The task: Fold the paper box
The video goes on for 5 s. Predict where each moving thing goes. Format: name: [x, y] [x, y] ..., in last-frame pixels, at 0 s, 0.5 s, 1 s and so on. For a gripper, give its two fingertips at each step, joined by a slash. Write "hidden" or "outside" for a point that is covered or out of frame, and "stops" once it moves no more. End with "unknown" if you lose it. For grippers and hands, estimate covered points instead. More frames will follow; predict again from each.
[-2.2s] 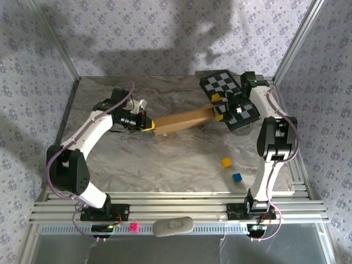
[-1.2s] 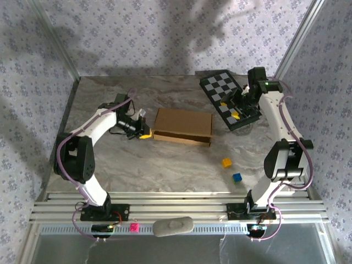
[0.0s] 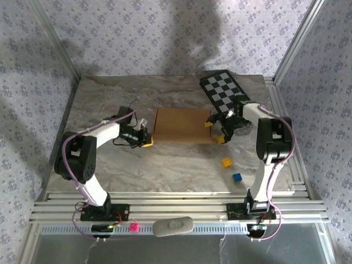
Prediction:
brown cardboard box: [183, 126] [183, 122] [182, 117] [182, 115] [182, 114] [181, 112] [182, 108] [187, 99] [187, 99] [186, 100] [184, 100]
robot's left gripper: [152, 144]/[152, 144] [152, 145]/[152, 145] [145, 138]/[151, 135] [135, 113]/[141, 110] [147, 104]/[153, 103] [145, 108]/[150, 106] [139, 106]/[145, 104] [129, 98]/[137, 90] [152, 97]/[163, 85] [160, 102]/[171, 90] [163, 99]/[169, 90]
robot's right gripper: [205, 127]/[215, 140] [202, 129]/[208, 137] [204, 127]/[207, 132] [204, 126]/[206, 130] [206, 125]/[208, 128] [204, 126]/[207, 129] [206, 128]/[206, 128] [206, 121]/[206, 121] [205, 120]/[205, 120] [202, 121]/[202, 121] [199, 120]/[199, 120]

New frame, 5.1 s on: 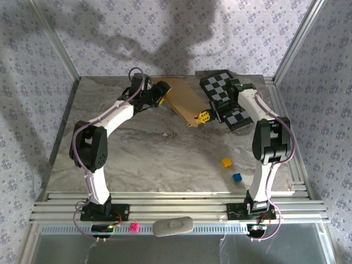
brown cardboard box: [183, 100] [177, 109] [157, 125] [143, 136] [142, 135] [143, 134] [143, 132] [142, 131] [143, 130] [145, 131] [157, 136]
robot's left gripper: [164, 98]/[170, 89] [157, 104]/[162, 97] [130, 121]/[134, 116] [124, 130]/[127, 125] [126, 130]/[127, 125] [128, 128]/[129, 124] [128, 127]/[130, 123] [128, 126]/[131, 120] [130, 122]/[134, 112] [115, 111]/[121, 98] [110, 116]/[121, 113]
robot's right gripper: [199, 120]/[199, 120] [198, 105]/[203, 115] [182, 102]/[191, 102] [172, 118]/[184, 105] [160, 129]/[164, 112] [157, 130]/[160, 115] [154, 132]/[158, 117] [154, 129]/[157, 118] [156, 128]/[159, 118] [156, 126]/[158, 119] [173, 133]/[175, 126]

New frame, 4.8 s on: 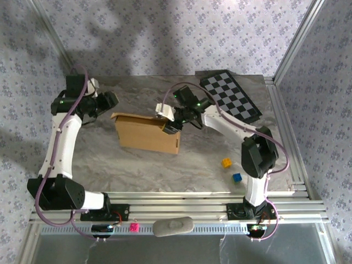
brown cardboard box: [148, 133] [163, 139] [165, 140] [165, 140] [165, 140] [164, 138] [163, 137] [162, 134] [164, 134] [167, 135] [167, 136]
robot's left gripper: [105, 108]/[115, 101] [122, 117]/[131, 118] [126, 119]/[131, 121] [123, 122]/[129, 124] [129, 122]/[134, 124] [132, 120]/[132, 121] [132, 119]/[132, 119] [133, 117]/[133, 117] [134, 123]/[134, 123] stops
robot's right gripper: [163, 129]/[165, 122] [181, 136]/[183, 129] [181, 136]/[183, 129] [182, 136]/[183, 129] [181, 136]/[183, 129] [181, 136]/[182, 128] [181, 138]/[184, 126] [181, 138]/[186, 123] [177, 134]/[185, 120] stops

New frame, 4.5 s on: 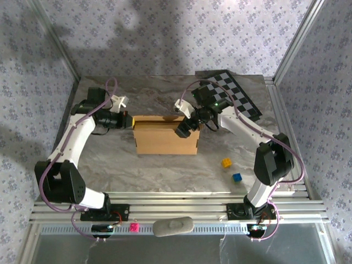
robot's right gripper: [176, 132]/[185, 119] [176, 132]/[184, 119] [176, 132]/[184, 119] [175, 133]/[184, 120] [178, 122]/[189, 110] [201, 123]/[209, 118] [204, 130]/[210, 126] [202, 124]/[204, 123] [201, 126]/[204, 124] [203, 128]/[206, 126] [203, 124]/[203, 124]

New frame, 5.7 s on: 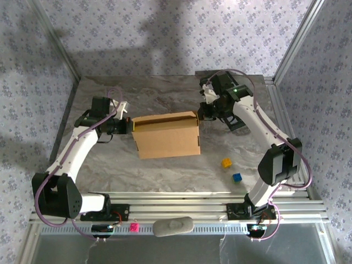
robot's right gripper: [199, 119]/[199, 119] [199, 120]/[199, 120] [198, 120]/[198, 120] [198, 126]/[198, 126] [198, 127]/[198, 127] [197, 132]/[198, 132] [194, 131]/[199, 131] [194, 121]/[207, 125] [202, 107]/[209, 122] [194, 105]/[198, 125] [190, 105]/[193, 123]

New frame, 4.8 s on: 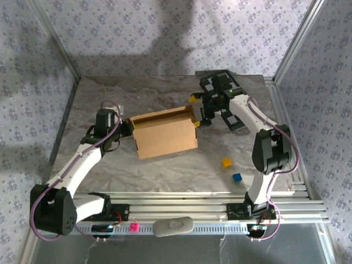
brown cardboard box: [164, 133] [164, 133] [164, 134] [163, 132] [163, 120] [163, 120] [163, 122] stops
robot's left gripper: [132, 125]/[132, 125] [132, 125]/[132, 125] [132, 125]/[132, 125] [131, 122]/[131, 122] [132, 104]/[132, 104] [131, 111]/[133, 111] [128, 114]/[134, 112] [118, 122]/[126, 111] [121, 110]/[122, 105] [126, 107]/[127, 105] [130, 113]/[130, 113]
robot's right gripper: [191, 104]/[194, 123] [190, 108]/[193, 124] [190, 111]/[193, 124] [191, 112]/[193, 121] [191, 100]/[192, 109] [190, 102]/[191, 110] [189, 103]/[191, 111] stops

